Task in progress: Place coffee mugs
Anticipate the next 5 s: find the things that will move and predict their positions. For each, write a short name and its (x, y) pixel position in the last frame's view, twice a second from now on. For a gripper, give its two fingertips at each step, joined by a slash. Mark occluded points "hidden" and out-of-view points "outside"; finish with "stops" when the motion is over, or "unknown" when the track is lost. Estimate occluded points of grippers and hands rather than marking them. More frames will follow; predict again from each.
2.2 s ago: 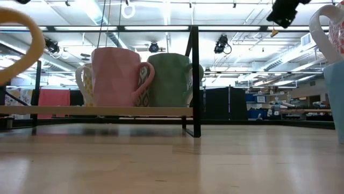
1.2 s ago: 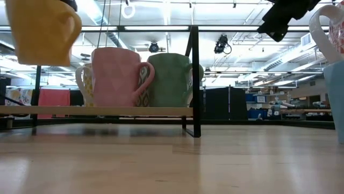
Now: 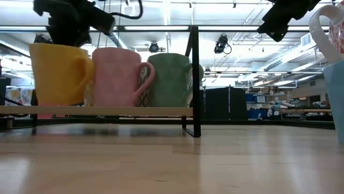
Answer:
yellow faceted mug: (60, 74) (64, 75) (67, 76) stops
robot's left gripper: (67, 67)/(66, 67) (72, 70)/(71, 69) (79, 70)/(77, 70) (79, 71)/(78, 70) (75, 70)/(73, 69) (91, 49)/(90, 47) (105, 56)/(106, 57) (100, 67)/(100, 66) (98, 67)/(98, 66) (102, 67)/(103, 66) (109, 67)/(110, 67)

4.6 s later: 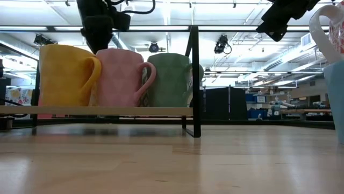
white mug with yellow pattern: (98, 85) (98, 85) (99, 85) (100, 85) (101, 85) (102, 85) (103, 85) (104, 85) (104, 85) stops
robot's left gripper: (104, 67)/(105, 66) (109, 68)/(110, 67) (110, 78)/(110, 78) (103, 78)/(102, 77) (103, 78)/(102, 77) (103, 78)/(102, 77) (99, 76)/(98, 74) (104, 70)/(103, 69) (103, 70)/(102, 69) (103, 63)/(102, 61) (116, 48)/(116, 44)
robot's right gripper: (262, 20)/(257, 31) (262, 20)/(257, 31) (263, 19)/(257, 31) (263, 19)/(257, 30) (263, 19)/(257, 30) (263, 19)/(257, 30) (263, 19)/(257, 30) (263, 19)/(257, 30) (263, 19)/(257, 30) (262, 19)/(257, 30) (273, 7)/(265, 22)

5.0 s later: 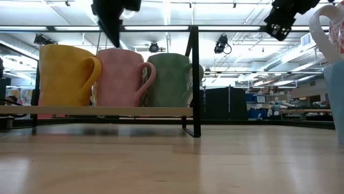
white mug with red swirls: (341, 39) (341, 39) (341, 39) (341, 39) (342, 36) (343, 21) hidden hidden (101, 2) (119, 44) (147, 58)
robot's left gripper: (116, 48)/(116, 44) (150, 18)/(150, 9) (151, 16)/(151, 8) (151, 17)/(151, 8) (151, 17)/(151, 8) (151, 17)/(151, 8) (149, 15)/(149, 6) outside (100, 3)/outside stops
robot's right gripper: (273, 7)/(265, 22) outside/(316, 1) outside/(342, 19) outside/(339, 42) outside/(343, 47) outside outside outside outside (125, 43)/(125, 46) (143, 48)/(141, 50)

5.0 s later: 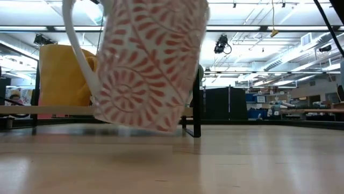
white mug with red swirls: (147, 58) (168, 79) (166, 81) (164, 83) (163, 84) (163, 84) (163, 84) (163, 84) (163, 84) (162, 84) (161, 85)
robot's left gripper: (99, 3)/outside (100, 3)/outside (100, 3)/outside (100, 3)/outside (102, 1)/outside outside outside outside (201, 21)/(199, 11) (180, 60)/(176, 54) (173, 71)/(169, 67)
robot's right gripper: (143, 48)/(141, 50) (158, 67)/(155, 69) (153, 66)/(149, 69) (146, 55)/(138, 63) outside outside outside outside/(267, 7) (277, 0)/(266, 12) stops

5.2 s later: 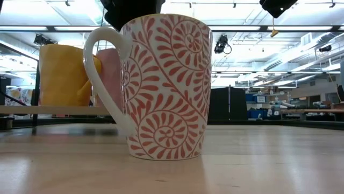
white mug with red swirls: (161, 87) (153, 85) (142, 28) (119, 1) (71, 20) (62, 30) (56, 71) (60, 82) stops
robot's left gripper: (175, 70)/(172, 65) (173, 69)/(172, 67) (161, 24)/(160, 21) outside (82, 13)/(82, 13) (72, 23)/(72, 22) (67, 59)/(67, 59) (69, 75)/(69, 75) (69, 75)/(68, 75) (67, 75)/(66, 75) (72, 71)/(71, 70)
robot's right gripper: outside/(264, 10) outside/(264, 10) outside/(264, 10) outside/(263, 9) outside/(263, 9) outside/(263, 9) outside/(263, 8) outside/(263, 8) outside/(263, 8) outside/(263, 8) (248, 19)/(244, 26)

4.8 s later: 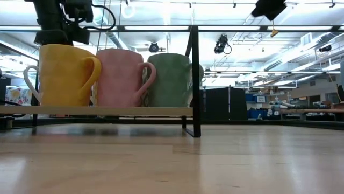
light blue faceted mug: (343, 99) (343, 99) (343, 99) (343, 99) (343, 99) (343, 99) (342, 81) (310, 33) (196, 47) (82, 61) (64, 74)
robot's left gripper: (68, 75)/(67, 75) (83, 52)/(83, 50) (102, 20)/(101, 13) (113, 1)/outside (121, 17)/(121, 10) (125, 20)/(125, 13) stops
robot's right gripper: (262, 6)/(254, 16) (235, 39)/(234, 43) (270, 28)/(261, 40) (341, 3)/(316, 25) outside/(324, 56) outside/(334, 85) outside (296, 54)/(295, 58) (190, 20)/(190, 24) (106, 55)/(110, 58) (114, 78)/(119, 81)

